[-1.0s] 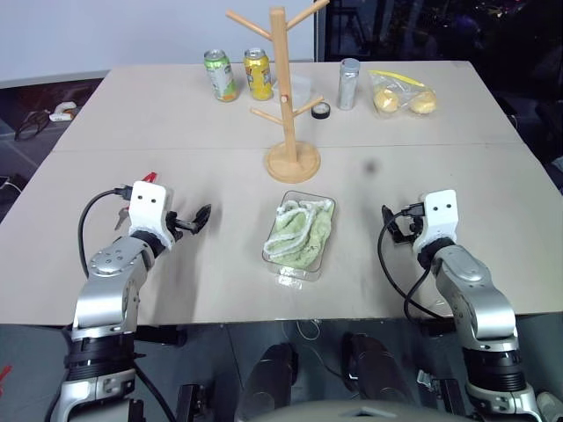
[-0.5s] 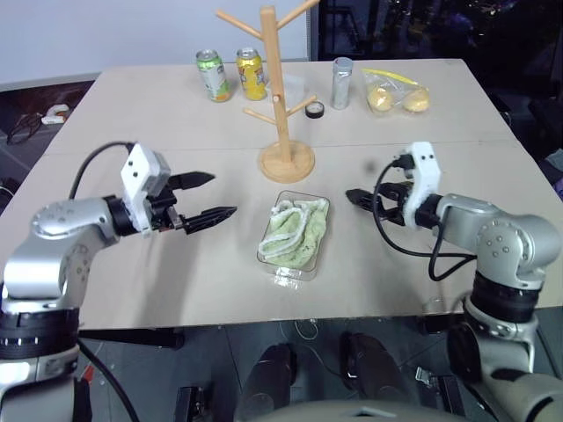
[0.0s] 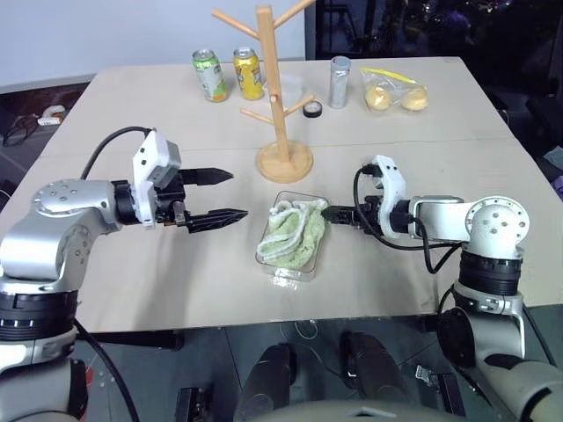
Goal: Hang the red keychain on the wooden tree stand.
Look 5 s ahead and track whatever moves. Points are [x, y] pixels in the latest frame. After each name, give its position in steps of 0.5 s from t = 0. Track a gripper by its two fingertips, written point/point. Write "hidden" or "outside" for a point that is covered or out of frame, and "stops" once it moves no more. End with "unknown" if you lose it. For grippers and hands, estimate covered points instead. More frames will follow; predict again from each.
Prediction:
clear container with green towel: [295, 235] [289, 235] [281, 230] [300, 232] [384, 184] [412, 155] stops
left gripper: [248, 212]/[234, 176] [257, 219]/[243, 182] [261, 218]/[245, 180] [267, 214]/[250, 176] [322, 203]/[305, 160] [357, 186]/[338, 145] [325, 175]/[303, 137] [208, 172]/[169, 151] [159, 184]/[115, 170] [152, 200]/[109, 189] [157, 200]/[114, 190]
right gripper: [321, 213]/[343, 211] [300, 233]/[320, 231] [289, 229]/[301, 231] [318, 220]/[322, 223] [403, 181]/[406, 185] [429, 153]/[431, 156] [428, 135]/[456, 127] [325, 171]/[346, 144] [271, 183]/[290, 147] [249, 185]/[270, 145] [245, 183]/[267, 142]

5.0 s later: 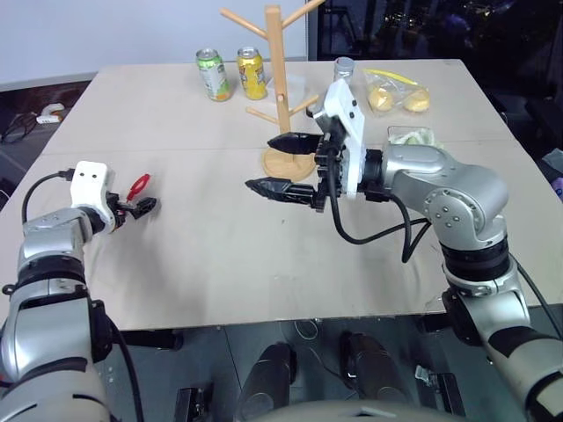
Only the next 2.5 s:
red keychain with key: [129, 203] [132, 196] [172, 155] [255, 114] [271, 114] [279, 118]
left gripper: [157, 200]/[114, 190] [144, 194]/[130, 189] [173, 156]/[170, 152] [255, 115]/[251, 110] [268, 117]/[262, 109] [275, 129]/[257, 112]
right gripper: [245, 183]/[267, 142] [255, 177]/[278, 137] [283, 167]/[311, 131] [317, 148]/[354, 119] [330, 141]/[370, 118] [336, 144]/[376, 120]

